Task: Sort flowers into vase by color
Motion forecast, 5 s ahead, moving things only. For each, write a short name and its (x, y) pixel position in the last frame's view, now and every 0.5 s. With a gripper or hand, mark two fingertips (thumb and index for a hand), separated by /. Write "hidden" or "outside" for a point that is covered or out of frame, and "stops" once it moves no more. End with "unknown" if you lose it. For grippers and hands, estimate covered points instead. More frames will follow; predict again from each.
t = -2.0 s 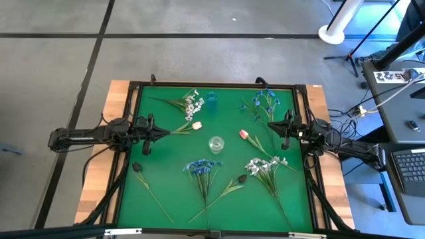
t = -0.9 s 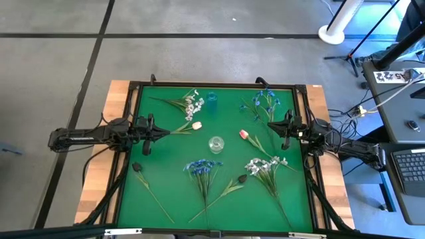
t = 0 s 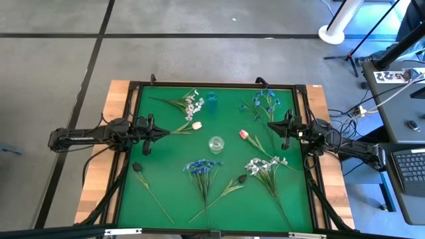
blue flower bunch: (264, 112) (264, 112) (264, 112) (264, 112) (264, 112) (264, 112) (264, 112) (264, 112) (258, 112) (249, 78) (249, 103)
robot's right gripper: (268, 125)/(268, 124) (267, 125)/(267, 125) (270, 122)/(270, 121) (270, 116)/(271, 116) (269, 112)/(269, 111) (278, 129)/(279, 128) (269, 136)/(276, 132) (269, 136)/(273, 134) (269, 133)/(270, 133) (257, 105)/(257, 105) (242, 122)/(242, 122)

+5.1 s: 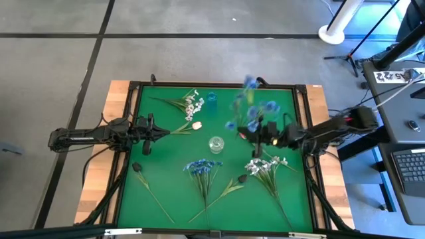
blue flower bunch: (249, 112) (216, 118) (210, 119) (205, 123) (201, 126) stops
robot's left gripper: (170, 133)/(170, 133) (170, 133)/(170, 133) (170, 133)/(170, 133) (170, 133)/(170, 133) (170, 133)/(170, 133) (169, 130)/(169, 130) (162, 111)/(162, 111) (167, 90)/(167, 90) (169, 92)/(169, 92) (173, 107)/(173, 108) (174, 102)/(174, 110)
robot's right gripper: (237, 128)/(237, 128) (215, 133)/(215, 133) (216, 132)/(216, 132) (215, 136)/(216, 131) (222, 136)/(225, 124) (236, 133)/(239, 121) (236, 132)/(239, 120) (240, 130)/(243, 117) (241, 134)/(242, 121) stops

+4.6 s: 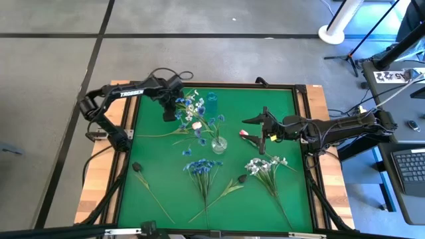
white flower bunch: (185, 104) (182, 103) (181, 100) (186, 88) (203, 74) (208, 67) (205, 64) (194, 66) (200, 64) stops
human hand: outside outside (138, 236)/(139, 228) (139, 238)/(137, 233) outside outside (155, 237)/(155, 231) outside (163, 237)/(163, 231) stops
robot's left gripper: (174, 106)/(174, 110) (172, 102)/(173, 109) (172, 102)/(173, 108) (173, 93)/(173, 93) (185, 76)/(185, 76) (203, 74)/(203, 74) (195, 71)/(195, 71) (195, 78)/(195, 78) (201, 78)/(201, 78) (204, 79)/(204, 79) (200, 75)/(200, 75)
robot's right gripper: (240, 134)/(242, 122) (240, 135)/(241, 123) (239, 136)/(240, 124) (239, 136)/(241, 124) (239, 136)/(240, 124) (239, 139)/(240, 127) (234, 141)/(235, 130) stops

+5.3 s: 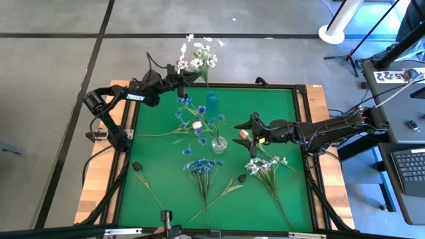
white flower bunch: (201, 60) (205, 65) (202, 71) (204, 76) (208, 81) stops
pale pink tulip: (178, 131) (178, 131) (178, 131) (178, 131) (178, 131) (178, 131) (178, 131) (180, 127) (183, 115) (175, 101) (168, 88)
robot's left gripper: (201, 74)/(201, 74) (205, 78)/(205, 78) (206, 81)/(207, 84) (207, 86)/(208, 91) (189, 94)/(191, 100) (172, 124)/(174, 130) (169, 129)/(171, 135) (171, 131)/(172, 132) (180, 119)/(180, 119) (175, 108)/(175, 108) (174, 94)/(174, 94)

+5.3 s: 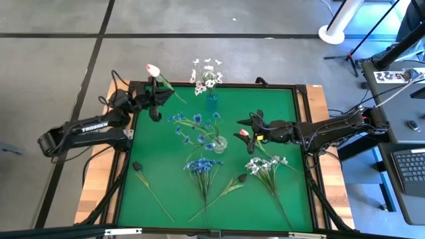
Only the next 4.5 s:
white flower bunch: (208, 81) (208, 81) (208, 81) (208, 80) (208, 79) (206, 78) (211, 77) (220, 75) (228, 73) (230, 73)
pale pink tulip: (163, 80) (176, 78) (184, 74) (190, 76) (196, 77) (199, 81) (202, 81) (204, 77) (206, 73) (207, 72)
blue glass vase: (212, 103) (212, 103) (212, 103) (212, 103) (212, 103) (213, 102) (216, 101) (220, 100) (225, 99) (226, 99)
robot's left gripper: (174, 91)/(174, 91) (187, 86)/(187, 86) (192, 83)/(192, 83) (199, 85)/(199, 85) (203, 83)/(203, 83) (206, 87)/(206, 87) (207, 93)/(207, 93) (207, 93)/(207, 93) (207, 93)/(207, 93) (206, 86)/(206, 86)
robot's right gripper: (233, 133)/(237, 122) (234, 129)/(239, 119) (234, 129)/(239, 119) (234, 129)/(239, 119) (234, 129)/(239, 118) (231, 130)/(236, 120) (230, 131)/(234, 120) (230, 130)/(234, 120) (232, 128)/(237, 118) (232, 121)/(240, 112)

